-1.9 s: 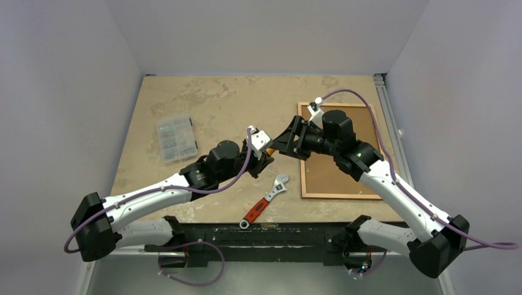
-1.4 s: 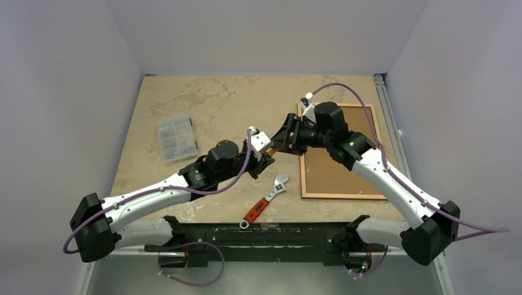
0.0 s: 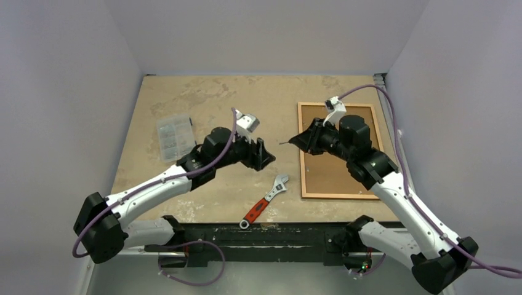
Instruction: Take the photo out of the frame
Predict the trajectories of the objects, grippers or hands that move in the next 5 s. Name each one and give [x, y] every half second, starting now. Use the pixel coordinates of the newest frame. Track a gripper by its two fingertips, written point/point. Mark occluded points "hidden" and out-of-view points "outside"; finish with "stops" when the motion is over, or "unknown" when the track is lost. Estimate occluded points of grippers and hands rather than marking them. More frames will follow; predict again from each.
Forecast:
wooden picture frame: [340, 150] [340, 150] [340, 150] [340, 150] [340, 150] [340, 150] [340, 150] [340, 150] [341, 151] [342, 146] [334, 135]
small orange-handled screwdriver: [292, 142] [315, 139] [318, 129] [313, 125] [311, 123] [309, 121] [311, 121] [317, 122] [335, 144] [342, 153] [343, 157]
robot's left gripper: [263, 150]/[275, 158] [282, 159]/[292, 156] [299, 161]/[307, 159] [299, 166]/[304, 164] [300, 166]/[303, 165] [300, 166]/[303, 165] [300, 166]/[303, 165] [298, 167]/[305, 166] [301, 182]/[307, 182] [299, 173]/[303, 175] [283, 138]/[286, 139]
robot's right gripper: [293, 139]/[295, 139] [313, 135]/[316, 135] [315, 126]/[318, 127] [311, 122]/[313, 122] [308, 119]/[311, 119] [308, 118]/[311, 118] [311, 116]/[314, 117] [315, 117]/[318, 117] [333, 136]/[337, 137] [343, 150]/[346, 151] [341, 152]/[345, 153]

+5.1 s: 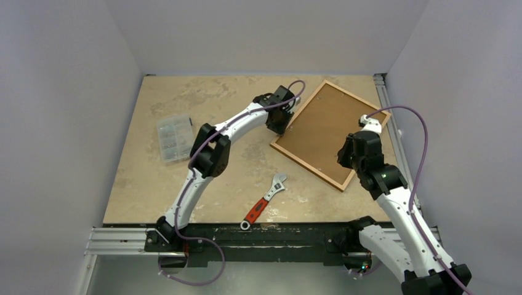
small orange-handled screwdriver: [343, 157] [342, 156] [342, 156] [341, 156] [336, 158] [314, 157] [302, 150] [292, 147] [290, 147] [290, 145] [297, 146]
robot's left gripper: [278, 132]/[282, 135] [259, 128]/[277, 127] [275, 166]/[293, 153] [285, 163]/[297, 151] [284, 151]/[288, 148] [273, 134]/[276, 132] [277, 127]/[280, 125] [278, 124]/[281, 122] [278, 124]/[281, 122] [278, 124]/[281, 122] [275, 123]/[285, 118]
robot's right gripper: [341, 153]/[344, 153] [339, 153]/[343, 154] [341, 153]/[344, 154] [340, 154]/[343, 154] [335, 154]/[338, 155] [311, 155]/[314, 155] [299, 147]/[302, 147] [290, 143]/[293, 143] [289, 144]/[292, 143] [290, 140]/[293, 139] [293, 131]/[297, 130]

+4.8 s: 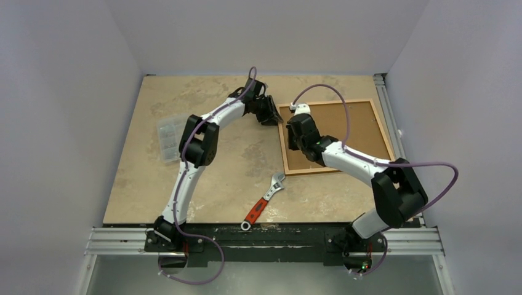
wooden picture frame: [333, 135] [333, 135] [333, 135] [334, 134] [332, 127] [329, 122] [329, 122] [329, 122] [329, 122] [328, 124] [328, 127]
small orange-handled screwdriver: [290, 143] [310, 151] [328, 158] [333, 164] [328, 164] [325, 163] [327, 162] [328, 163] [328, 163] [324, 163] [317, 162]
robot's left gripper: [277, 124]/[282, 121] [273, 129]/[282, 126] [280, 160]/[292, 159] [284, 158]/[287, 158] [276, 137]/[278, 137] [263, 132]/[278, 132] [262, 147]/[276, 131] [284, 155]/[291, 141] [291, 151]/[295, 141] [292, 148]/[294, 144] [281, 140]/[285, 137]
robot's right gripper: [290, 139]/[293, 138] [311, 135]/[314, 135] [327, 153]/[331, 154] [332, 158]/[335, 159] [326, 159]/[330, 159] [323, 159]/[327, 159] [326, 157]/[329, 158] [327, 158]/[330, 158] [327, 159]/[331, 159] [327, 160]/[330, 160] [319, 158]/[322, 158]

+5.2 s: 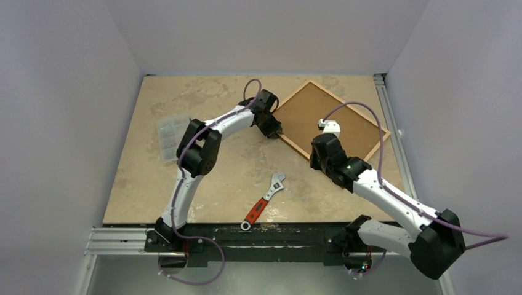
wooden picture frame: [328, 128] [333, 140] stops
small orange-handled screwdriver: [314, 162] [306, 150] [298, 140] [296, 131] [292, 126] [291, 125] [292, 125] [294, 125] [292, 125] [290, 122] [306, 133]
robot's left gripper: [279, 137]/[282, 134] [282, 130]/[286, 128] [285, 127]/[288, 126] [279, 117]/[290, 112] [277, 119]/[284, 115] stops
robot's right gripper: [313, 157]/[316, 157] [305, 145]/[308, 145] [298, 137]/[301, 137] [296, 127]/[299, 127] [292, 122]/[295, 122] [291, 122]/[294, 121] [291, 119]/[294, 118] [293, 119]/[296, 119] [292, 122]/[295, 121] [291, 118]/[294, 117] [296, 112]/[299, 111]

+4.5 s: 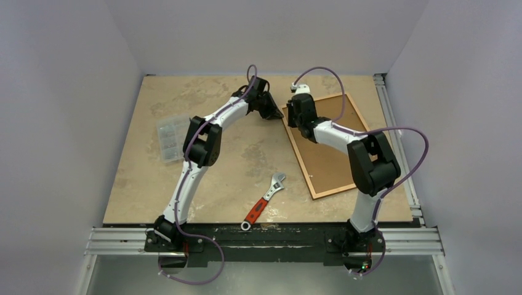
small orange-handled screwdriver: [290, 122] [307, 133] [323, 145] [336, 154] [335, 155] [331, 158] [325, 163] [314, 166] [307, 166] [304, 164] [303, 161]
robot's left gripper: [281, 118]/[283, 117] [278, 120]/[285, 115] [282, 139]/[293, 134] [287, 168]/[302, 164] [292, 169]/[305, 166] [297, 165]/[305, 163] [295, 157]/[300, 156] [294, 149]/[298, 149] stops
robot's right gripper: [291, 118]/[294, 117] [297, 111]/[300, 111] [323, 142]/[326, 142] [336, 150]/[340, 150] [334, 152]/[337, 152] [332, 153]/[335, 153] [323, 159]/[326, 159] [307, 166]/[310, 165] [304, 161]/[308, 161] [303, 158]/[307, 158] [303, 155]/[306, 155]

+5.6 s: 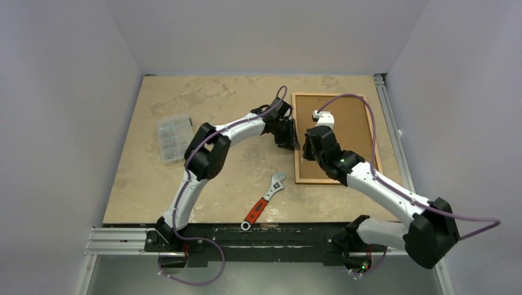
wooden picture frame: [334, 138] [334, 138] [334, 138] [334, 135] [334, 129] stops
small orange-handled screwdriver: [306, 154] [318, 156] [329, 158] [336, 160] [334, 163] stops
robot's left gripper: [294, 149]/[300, 148] [288, 158]/[302, 157] [295, 171]/[305, 173] [294, 171]/[299, 171] [284, 142]/[288, 143] [270, 135]/[282, 135] [274, 152]/[288, 142] [295, 164]/[304, 154] [301, 160]/[308, 152] [299, 158]/[303, 154] [283, 144]/[287, 142]
robot's right gripper: [306, 146]/[309, 146] [332, 146]/[335, 147] [338, 153]/[342, 153] [336, 155]/[339, 156] [334, 157]/[338, 157] [333, 157]/[337, 157] [333, 156]/[337, 157] [334, 157]/[337, 157] [334, 157]/[337, 157] [334, 157]/[337, 158] [327, 158]/[330, 158]

